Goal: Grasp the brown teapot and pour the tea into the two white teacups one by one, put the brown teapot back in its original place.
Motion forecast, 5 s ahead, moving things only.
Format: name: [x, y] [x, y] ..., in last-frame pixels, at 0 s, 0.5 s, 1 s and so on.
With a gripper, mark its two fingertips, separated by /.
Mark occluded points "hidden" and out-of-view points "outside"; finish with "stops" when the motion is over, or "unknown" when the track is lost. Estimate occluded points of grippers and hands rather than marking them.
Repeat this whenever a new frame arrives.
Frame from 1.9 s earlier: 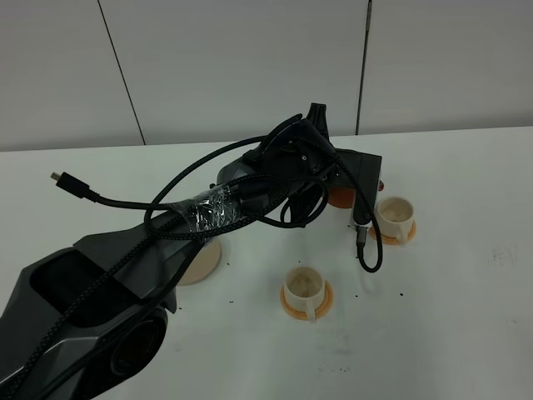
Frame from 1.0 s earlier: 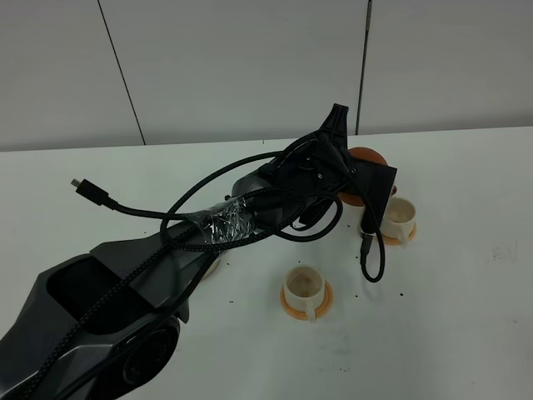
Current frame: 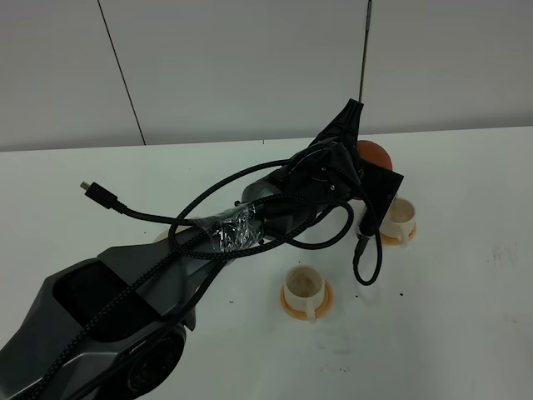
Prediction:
brown teapot: [365, 170] [366, 167] [368, 165] [370, 164] [372, 161] [372, 158] [373, 158] [373, 157] [371, 156] [371, 156] [370, 161]
black robot gripper: [336, 154]/[337, 162] [338, 148]/[340, 156] [342, 144]/[344, 152] [345, 140]/[347, 148] [349, 136]/[350, 144] [352, 132]/[353, 141] [352, 131]/[354, 140] [352, 130]/[354, 139] [351, 128]/[353, 137] [351, 129]/[353, 138] [347, 136]/[349, 145]

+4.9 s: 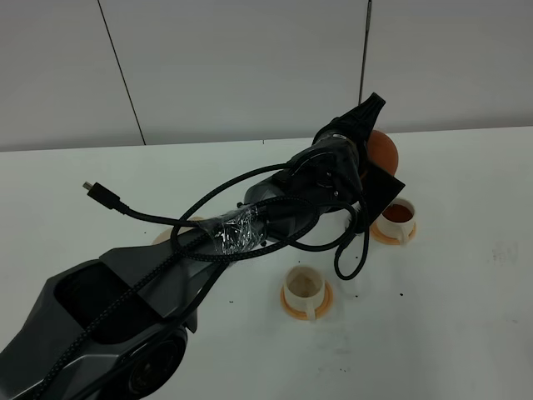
brown teapot: [371, 159] [366, 170] [357, 168] [337, 181] [319, 193] [323, 203] [320, 204] [318, 207] [316, 185] [311, 155] [268, 190]
black robot gripper: [349, 133]/[351, 142] [338, 151]/[340, 159] [324, 160]/[327, 168] [304, 179]/[307, 188] [286, 198]/[289, 207] [290, 208]/[293, 216] [286, 209]/[290, 217] [285, 212]/[288, 220] [281, 189]/[285, 198] [274, 159]/[278, 168] [228, 194]/[232, 204]

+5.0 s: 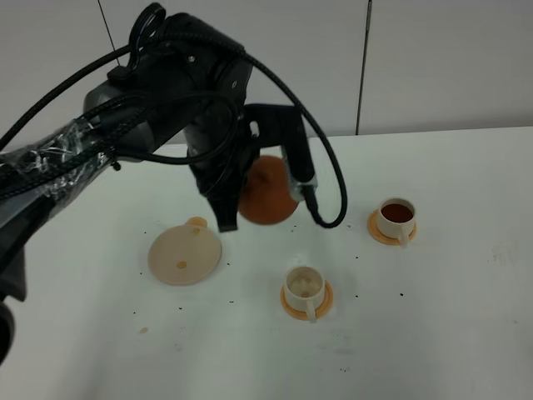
brown teapot: [268, 190] [245, 233] [237, 249] [242, 246] [247, 242] [253, 244] [257, 244] [260, 241] [266, 238] [268, 239] [271, 239]
black robot gripper: [228, 194]/[232, 204] [206, 238]/[210, 247] [199, 252]/[203, 261] [204, 244]/[207, 253] [209, 236]/[212, 245] [217, 234]/[219, 243] [222, 230]/[225, 239] [226, 224]/[229, 234] [236, 217]/[238, 226] [240, 214]/[242, 223] [246, 210]/[249, 219]

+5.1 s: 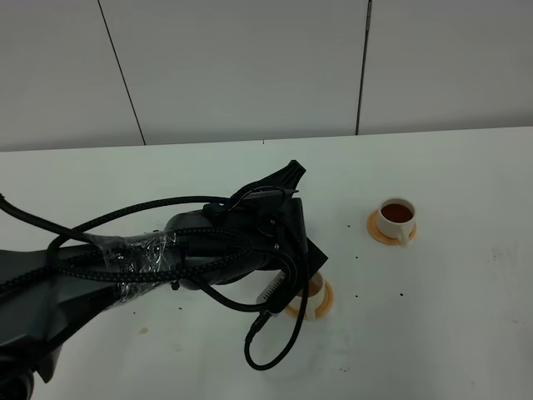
brown teapot: [272, 238] [272, 237] [272, 236] [275, 236] [278, 235] [279, 233] [280, 232] [281, 230] [281, 228] [283, 227] [285, 224]
black robot gripper: [248, 209]/[251, 218] [250, 207]/[253, 216] [252, 204]/[255, 213] [256, 203]/[259, 212] [261, 202]/[264, 211] [264, 199]/[267, 208] [268, 196]/[271, 205] [271, 194]/[274, 203] [274, 192]/[276, 201] [277, 190]/[279, 199] [281, 188]/[284, 197]

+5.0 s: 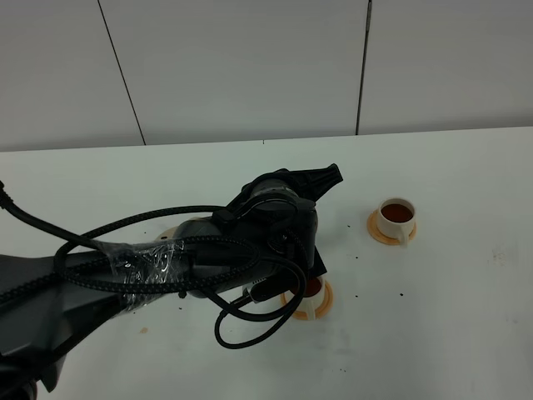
brown teapot: [286, 224] [286, 226] [274, 244] [257, 258] [244, 272] [236, 278] [229, 277] [219, 268] [188, 243] [166, 233] [178, 241]
black robot gripper: [281, 188]/[284, 197] [281, 189]/[284, 198] [253, 215]/[255, 224] [223, 245]/[226, 255] [206, 272]/[209, 281] [198, 280]/[202, 289] [192, 281]/[196, 290] [181, 276]/[186, 285] [153, 265]/[162, 272] [142, 263]/[153, 266] [156, 272]/[169, 274]

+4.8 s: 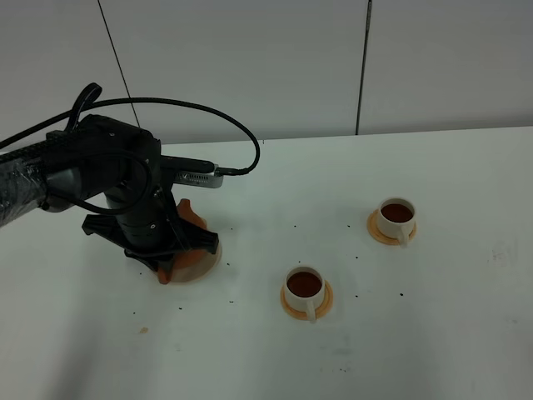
black robot gripper: [156, 269]/[168, 272] [157, 276]/[170, 278] [154, 276]/[171, 280] [137, 279]/[169, 285] [87, 281]/[123, 293] [58, 282]/[97, 298] outside outside outside outside outside

